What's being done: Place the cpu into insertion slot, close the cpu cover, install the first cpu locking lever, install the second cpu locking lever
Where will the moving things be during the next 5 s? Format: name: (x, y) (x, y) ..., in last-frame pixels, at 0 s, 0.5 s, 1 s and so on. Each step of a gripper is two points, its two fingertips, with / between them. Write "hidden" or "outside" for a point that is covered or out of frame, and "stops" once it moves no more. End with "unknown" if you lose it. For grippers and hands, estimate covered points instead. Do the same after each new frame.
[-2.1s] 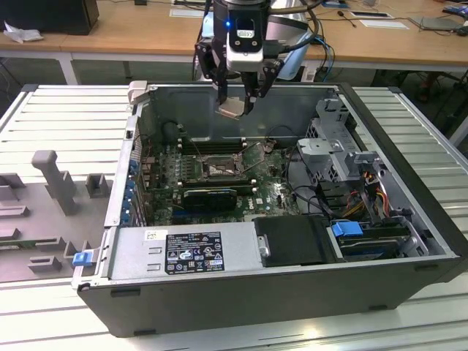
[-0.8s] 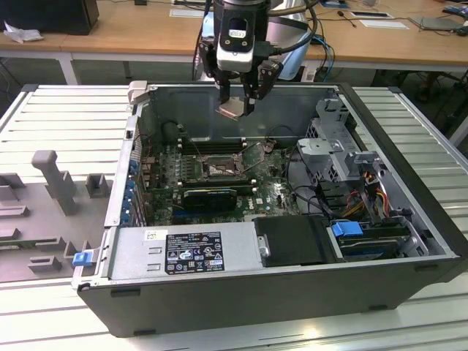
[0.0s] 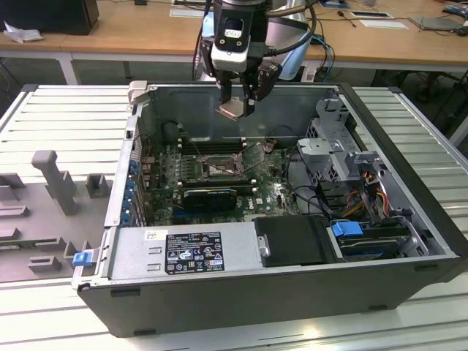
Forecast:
silver square CPU: (233, 109) (234, 110) (234, 112) (234, 113) (233, 114) (233, 115) stops
gripper: (247, 115)/(228, 104) (247, 116)/(229, 105) (246, 117)/(230, 105) (246, 120)/(230, 108) (246, 122)/(230, 110) (246, 123)/(230, 110) (245, 124)/(231, 111) (245, 124)/(232, 111) stops

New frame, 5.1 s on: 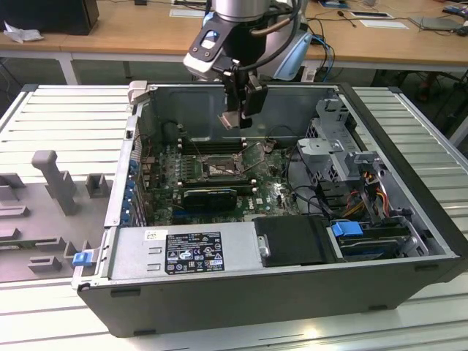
silver square CPU: (234, 118) (234, 121) (234, 124) (233, 127) (233, 130) (232, 135) (232, 140) (231, 143) (231, 145) stops
gripper: (243, 128)/(234, 114) (243, 130)/(234, 115) (242, 132)/(234, 117) (241, 136)/(234, 121) (240, 140)/(234, 125) (239, 144)/(234, 129) (239, 149)/(234, 134) (238, 153)/(234, 138) (238, 154)/(234, 139) (237, 156)/(234, 140) (237, 158)/(234, 143)

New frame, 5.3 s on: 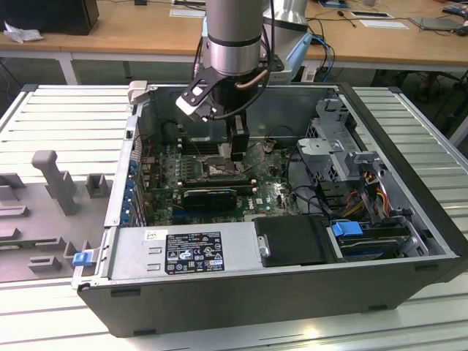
silver square CPU: (230, 150) (230, 150) (230, 151) (230, 152) (229, 152) (229, 152) (226, 154) (224, 156) (222, 160) (221, 163) (220, 164)
gripper: (236, 161)/(233, 145) (236, 161)/(233, 146) (236, 162)/(233, 146) (236, 162)/(233, 147) (235, 163)/(233, 148) (235, 163)/(233, 148) (231, 165)/(229, 150) (228, 166)/(226, 151) (225, 170)/(223, 155) (224, 173)/(223, 158) (224, 174)/(223, 160)

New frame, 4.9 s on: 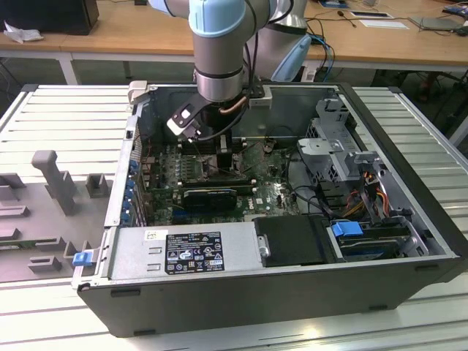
gripper: (224, 174)/(223, 159) (224, 175)/(223, 160) (224, 175)/(223, 161) (224, 176)/(223, 159) (224, 172)/(223, 158) (224, 168)/(223, 160) (224, 163)/(224, 162) (224, 160)/(224, 160) (228, 159)/(228, 159) (235, 152)/(235, 152) (244, 147)/(244, 146)

